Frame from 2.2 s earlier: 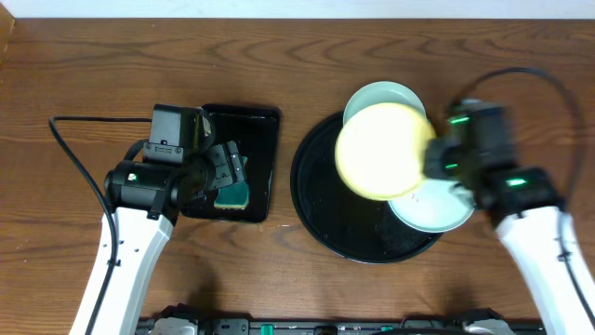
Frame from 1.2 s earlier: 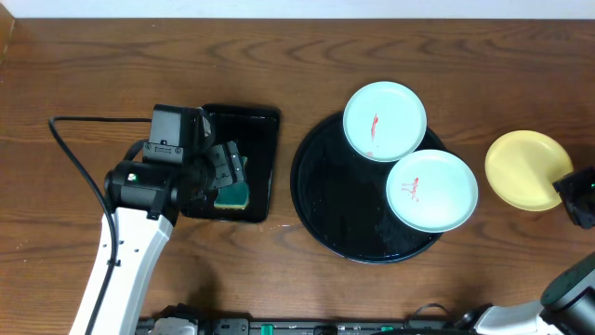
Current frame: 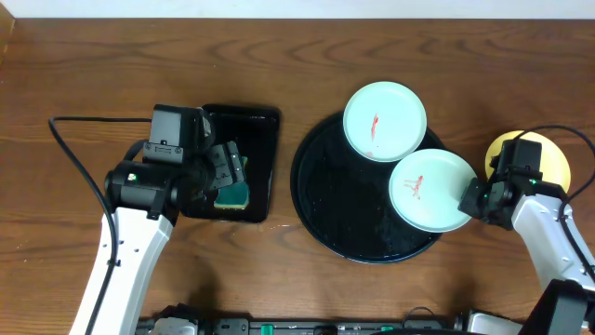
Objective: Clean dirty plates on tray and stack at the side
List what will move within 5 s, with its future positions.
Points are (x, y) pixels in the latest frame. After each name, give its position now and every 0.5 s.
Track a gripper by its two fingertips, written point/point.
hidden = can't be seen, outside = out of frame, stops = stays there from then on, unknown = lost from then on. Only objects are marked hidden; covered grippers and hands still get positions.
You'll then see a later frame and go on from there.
mint green plate: (434, 191) (407, 195) (359, 206) stops
green and yellow sponge: (232, 184) (232, 184) (232, 184) (234, 186) (237, 188) (236, 189) (234, 189) (233, 189) (233, 191) (263, 186) (300, 178)
robot's left gripper: (202, 169)/(241, 160) (202, 169)/(241, 160) (202, 169)/(241, 160) (205, 182)/(241, 172) (229, 195)/(239, 192) (223, 183)/(249, 175) (224, 171)/(234, 168) (210, 171)/(237, 164) (224, 193)/(238, 189) (229, 185)/(231, 185) (289, 174)/(291, 174)
robot's right gripper: (473, 207)/(473, 207) (449, 205)/(449, 205) (397, 204)/(405, 205) (403, 183)/(419, 183) (399, 185)/(414, 185) (399, 185)/(414, 185) (399, 185)/(413, 184) (400, 185)/(413, 185) (399, 190)/(416, 189) (398, 191)/(418, 191) (396, 199)/(404, 200)

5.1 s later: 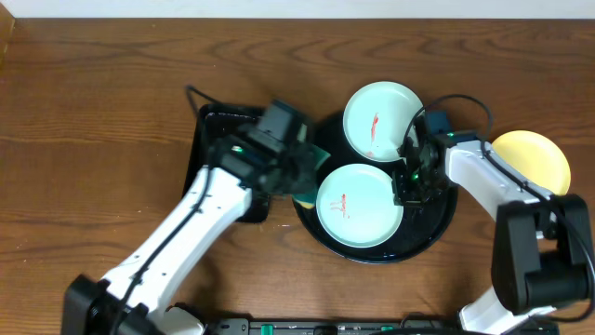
mint green plate: (359, 206) (359, 206) (355, 203) (353, 199) (352, 198) (353, 198) (353, 199) (354, 199) (352, 198) (351, 198) (372, 190)
mint green plate: (385, 121) (386, 122) (392, 123) (398, 124) (400, 125) (400, 125) (400, 125) (400, 125) (401, 125) (403, 126) (398, 124)
green and yellow sponge: (308, 177) (351, 199) (338, 201) (347, 190) (343, 194) (337, 199) (350, 200) (362, 201) (331, 199) (316, 185) (244, 158)
robot's left gripper: (305, 177)/(307, 177) (360, 198)/(362, 198) (327, 205)/(330, 205) (338, 191)/(340, 191) (372, 206)/(374, 206) (316, 198)/(319, 198) (342, 187)/(344, 187) (371, 201)/(374, 201) (320, 199)/(322, 199) (301, 180)/(303, 180) (236, 150)/(238, 150)
robot's right gripper: (396, 202)/(402, 202) (396, 202)/(396, 202) (394, 203)/(394, 203) (391, 203)/(391, 203) (391, 203)/(391, 203) (391, 203)/(391, 203) (391, 204)/(391, 204) (392, 204)/(392, 204) (392, 204)/(392, 204) (390, 201)/(390, 201) (413, 185)/(413, 185)

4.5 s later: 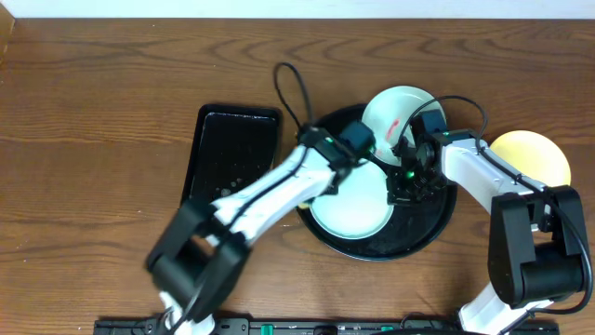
mint green plate: (351, 198) (372, 190) (388, 189) (389, 184) (380, 178) (375, 174) (375, 174) (374, 174) (374, 173) (373, 172) (385, 165)
green and yellow sponge: (316, 185) (244, 158) (234, 181) (231, 191) stops
robot's left gripper: (301, 180)/(303, 180) (236, 150)/(238, 150) (206, 172)/(230, 164) (195, 184)/(229, 174) stops
robot's right gripper: (390, 201)/(390, 201) (413, 185)/(413, 185) (430, 181)/(430, 181) (412, 178)/(412, 178) (407, 173)/(407, 173) (408, 172)/(408, 172) (408, 172)/(408, 172) (408, 172)/(408, 172) (407, 172)/(407, 172) stops

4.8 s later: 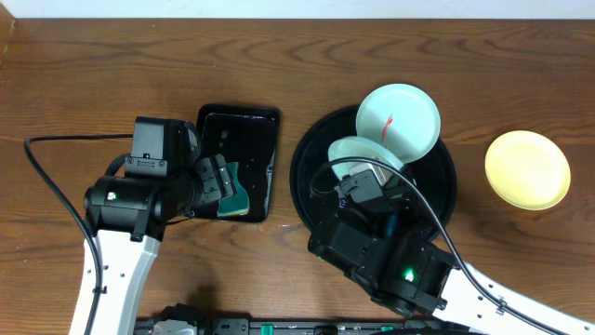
mint green plate: (372, 169) (404, 158) (464, 154) (527, 162) (530, 168) stops
mint green plate: (398, 124) (398, 124) (398, 124) (398, 124) (398, 124) (398, 124) (397, 144) (387, 161) (378, 178) (368, 195) (368, 195)
robot's left gripper: (191, 185)/(231, 174) (191, 185)/(231, 174) (191, 185)/(231, 174) (191, 185)/(231, 174) (191, 185)/(231, 174) (191, 185)/(231, 174) (191, 185)/(231, 174) (191, 185)/(231, 174) (191, 185)/(231, 174) (213, 192)/(237, 184) (231, 192)/(233, 192)
robot's right gripper: (405, 168)/(405, 168) (419, 167)/(419, 167) (528, 160)/(528, 160) (553, 188)/(558, 197) (472, 138)/(491, 148) (421, 135)/(444, 137) (437, 146)/(437, 146) (415, 193)/(415, 193) (404, 195)/(416, 196) (399, 181)/(415, 178) (397, 188)/(411, 185)

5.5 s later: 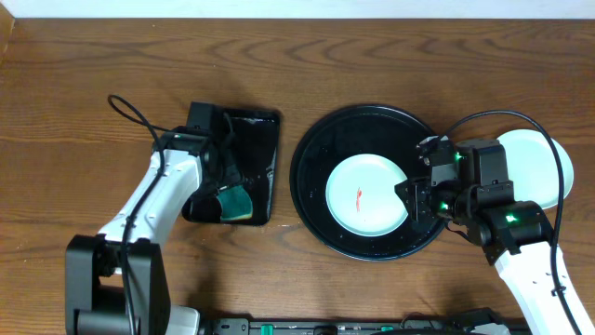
green and yellow sponge: (233, 195) (235, 195) (238, 194) (238, 198) (255, 192) (305, 177) (352, 187) (355, 198) (345, 188) (354, 196) (350, 197)
robot's left gripper: (208, 187)/(236, 178) (227, 183)/(232, 181) (216, 183)/(241, 176) (238, 193)/(240, 193) (242, 178)/(244, 178) (312, 174)/(314, 174) (357, 187)/(359, 187) (355, 198)/(357, 198) (334, 185)/(336, 185) (381, 190)/(383, 190) (332, 200)/(334, 200)
robot's right gripper: (396, 188)/(411, 186) (397, 190)/(411, 187) (397, 190)/(411, 187) (400, 197)/(416, 195) (404, 198)/(420, 198) (408, 192)/(414, 193) (404, 191)/(404, 191) (403, 194)/(403, 194) stops

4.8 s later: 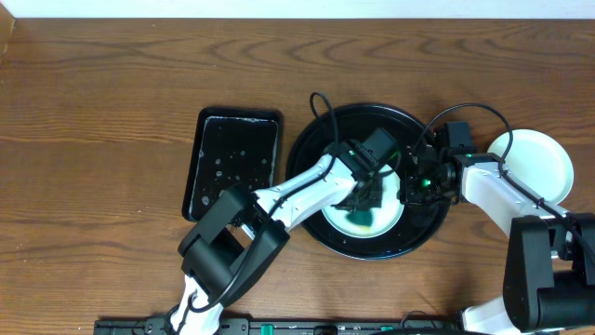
green and yellow sponge: (362, 204) (334, 188) (371, 184) (377, 204) (371, 197) (366, 191) (360, 186) (346, 180) (340, 161) hidden hidden
robot's left gripper: (363, 203)/(365, 203) (320, 186)/(322, 186) (377, 183)/(379, 183) (378, 202)/(380, 202) (322, 180)/(324, 181) (318, 166)/(320, 166) (368, 186)/(370, 186) (328, 171)/(330, 171) (325, 153)/(327, 154) (347, 156)/(349, 156) (333, 165)/(335, 165)

